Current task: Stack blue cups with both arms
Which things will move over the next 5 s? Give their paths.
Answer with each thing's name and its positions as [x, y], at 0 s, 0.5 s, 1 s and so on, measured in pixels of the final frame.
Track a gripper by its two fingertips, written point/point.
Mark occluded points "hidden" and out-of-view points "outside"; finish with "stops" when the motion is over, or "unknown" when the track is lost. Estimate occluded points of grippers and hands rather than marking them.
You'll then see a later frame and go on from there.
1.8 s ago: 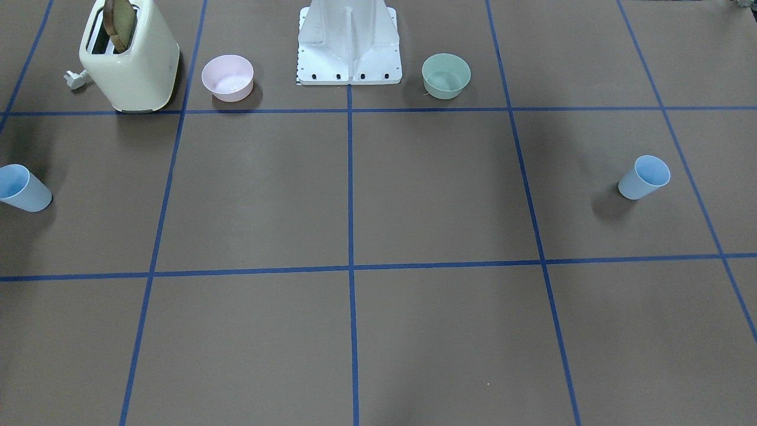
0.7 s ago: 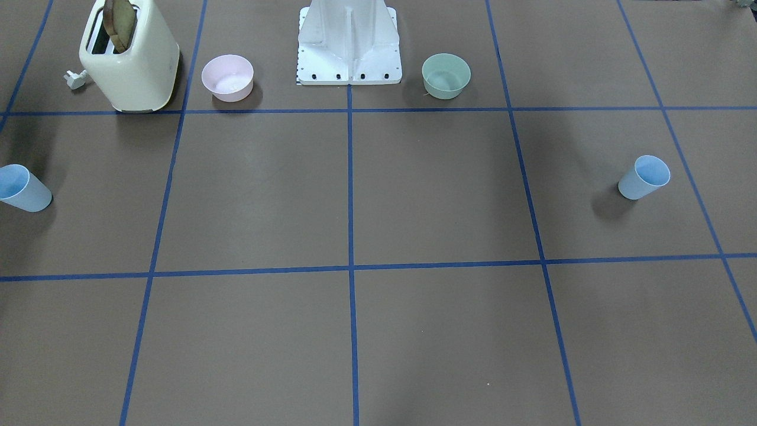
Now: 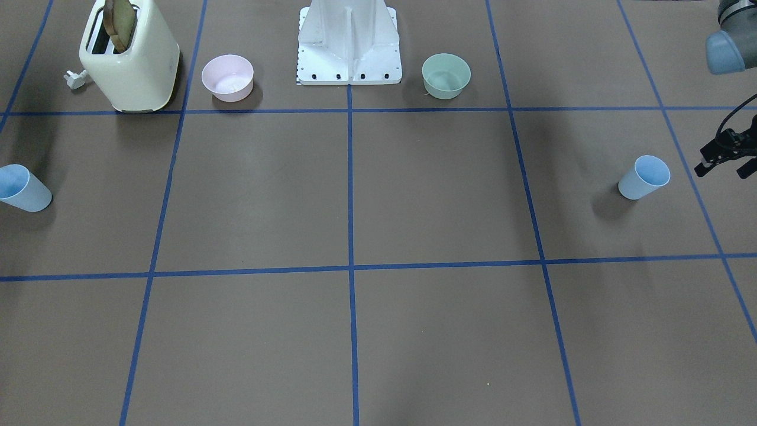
light blue cup: [643, 178] [643, 178] [643, 178] [643, 178] [643, 178] [639, 178] [626, 178] [597, 177] [542, 172] [488, 167] [481, 166]
robot's left gripper: [741, 176]/[701, 174] [713, 177]/[675, 173] [699, 180]/[661, 175] [687, 180]/[651, 174] [682, 180]/[647, 175] [662, 182]/[651, 181] [650, 184]/[649, 183] [618, 182]/[617, 182] [559, 176]/[558, 176] [501, 169]/[500, 169] [495, 169]/[493, 169]
robot's right gripper: outside outside outside outside outside outside outside outside outside [3, 186]/outside [18, 182]/outside

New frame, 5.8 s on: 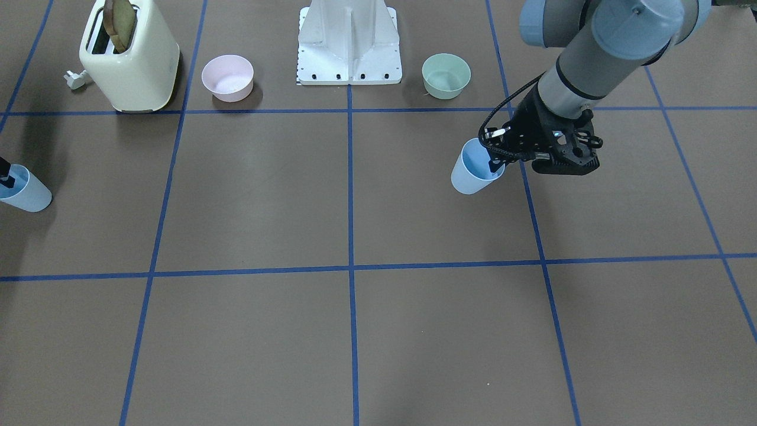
light blue cup: [477, 166] [454, 172] [432, 179] [397, 185] [369, 185] [357, 176] [350, 174] stops
light blue cup: [22, 188] [19, 195] [15, 201] [12, 220] [10, 235] [9, 239] [7, 241] [16, 241] [28, 239] [109, 208] [191, 177]
robot's left gripper: [495, 169]/[493, 169] [492, 169]/[490, 169] [457, 177]/[456, 177] [412, 188]/[411, 188] [384, 183]/[383, 183] [374, 175]/[373, 175] [369, 174]/[368, 174] [379, 173]/[359, 173] [415, 178]/[373, 174] [514, 204]/[469, 195] [618, 221]/[571, 210]
robot's right gripper: [19, 187]/outside [7, 195]/[4, 195] [3, 202]/[2, 202] outside outside outside outside outside [8, 241]/[5, 241] [106, 213]/[104, 213] [195, 182]/[194, 181]

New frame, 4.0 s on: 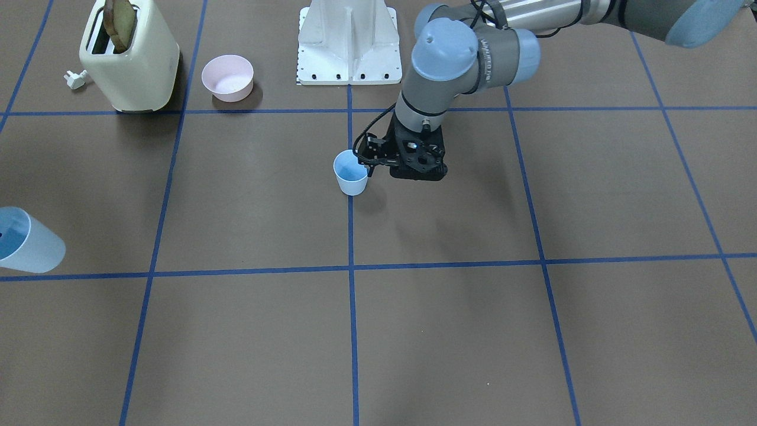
light blue cup: [26, 240] [107, 209] [189, 178] [270, 146] [297, 140] [318, 141] [336, 146] [344, 147] [348, 147] stops
robot's left gripper: [413, 177]/[371, 174] [511, 203]/[466, 195] [616, 220]/[569, 210] [665, 226]/[620, 214] [675, 229]/[631, 217] stops
robot's right gripper: [6, 242]/[4, 242] [103, 214]/[102, 214] [193, 182]/[192, 182] [256, 148]/[254, 148] [281, 135]/[280, 135] [303, 141]/[301, 141] [321, 146]/[319, 145] [329, 147]/[327, 147] [333, 144]/[332, 144] stops

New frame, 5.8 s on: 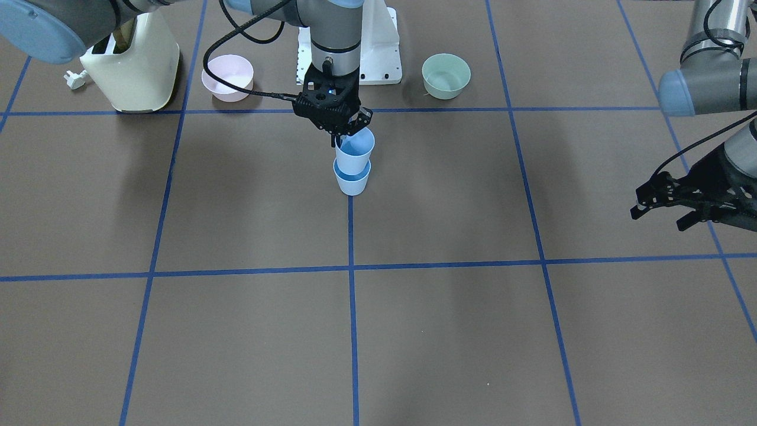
light blue cup: [354, 150] [353, 157] [352, 164] stops
robot's left gripper: [677, 227]/[634, 216] [677, 227]/[634, 216] [677, 227]/[634, 215] [677, 226]/[633, 215] [680, 225]/[637, 214] [709, 215]/[667, 202] [746, 201]/[705, 186] outside/[727, 177] outside/[732, 176] outside/[752, 175] outside
robot's right gripper: [338, 149]/[337, 149] [339, 152]/[338, 152] [342, 159]/[332, 157] [349, 161]/[307, 154] [244, 186]/[189, 181] [59, 203]/outside outside outside outside outside outside

